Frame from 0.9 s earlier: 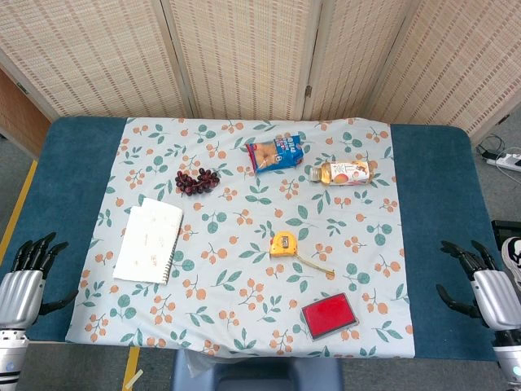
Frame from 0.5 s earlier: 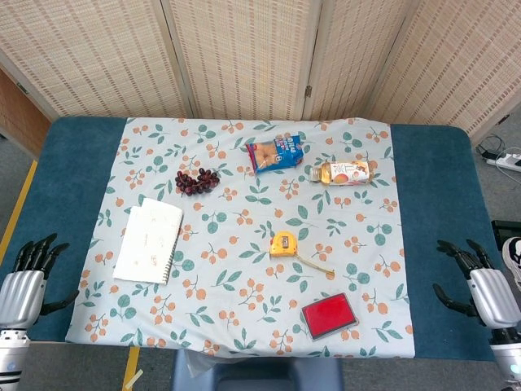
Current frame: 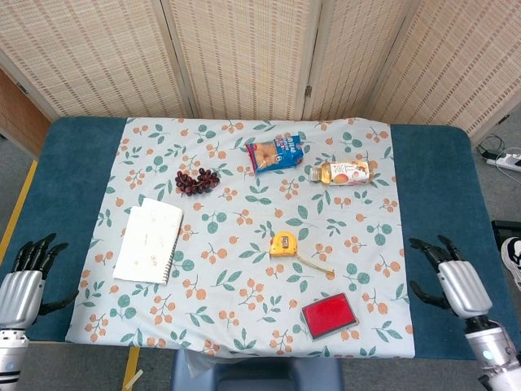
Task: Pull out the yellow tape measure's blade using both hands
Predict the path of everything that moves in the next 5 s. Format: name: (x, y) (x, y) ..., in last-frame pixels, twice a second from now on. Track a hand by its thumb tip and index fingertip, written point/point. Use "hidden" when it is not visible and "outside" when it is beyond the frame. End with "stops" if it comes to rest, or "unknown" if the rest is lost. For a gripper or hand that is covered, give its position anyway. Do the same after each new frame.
yellow tape measure: (283, 244) (283, 244) (283, 244) (283, 244) (283, 244) (281, 242) (268, 239) (245, 243) (233, 247) (230, 251) (232, 252)
left robot hand: (77, 291)/(68, 244) (76, 294)/(65, 246) (76, 293)/(66, 246) (75, 293)/(65, 245) (72, 294)/(62, 246) (80, 283)/(68, 236) (136, 262)/(130, 213) (194, 257)/(196, 204) (218, 261)/(225, 210) (227, 260)/(236, 212) (226, 256)/(235, 214)
right robot hand: (410, 282)/(410, 245) (342, 276)/(329, 232) (304, 266)/(287, 227) (292, 261)/(275, 227) (287, 259)/(271, 228) (282, 254)/(271, 228) (266, 252)/(261, 225) (242, 257)/(239, 227) (230, 262)/(228, 231) (227, 266)/(224, 236) (228, 266)/(226, 236)

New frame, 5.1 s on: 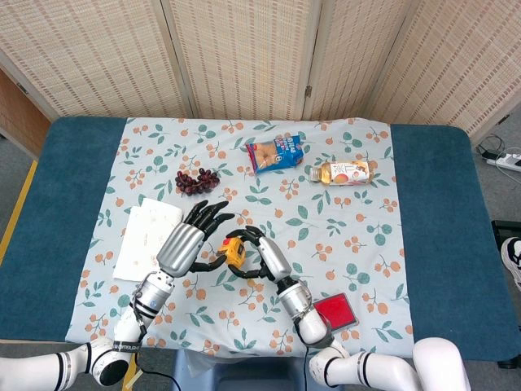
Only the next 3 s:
yellow tape measure: (232, 252) (234, 253) (233, 253) (233, 252) (236, 249) (263, 249) (297, 253)
left robot hand: (225, 256)/(234, 215) (222, 252)/(230, 216) (219, 248)/(225, 222) (214, 244)/(221, 235) (211, 242)/(213, 239) (183, 231)/(185, 228) (156, 222)/(159, 219)
right robot hand: (229, 266)/(226, 236) (229, 266)/(226, 238) (228, 266)/(226, 238) (229, 265)/(227, 236) (233, 262)/(231, 235) (260, 263)/(256, 235) (294, 267)/(289, 239)

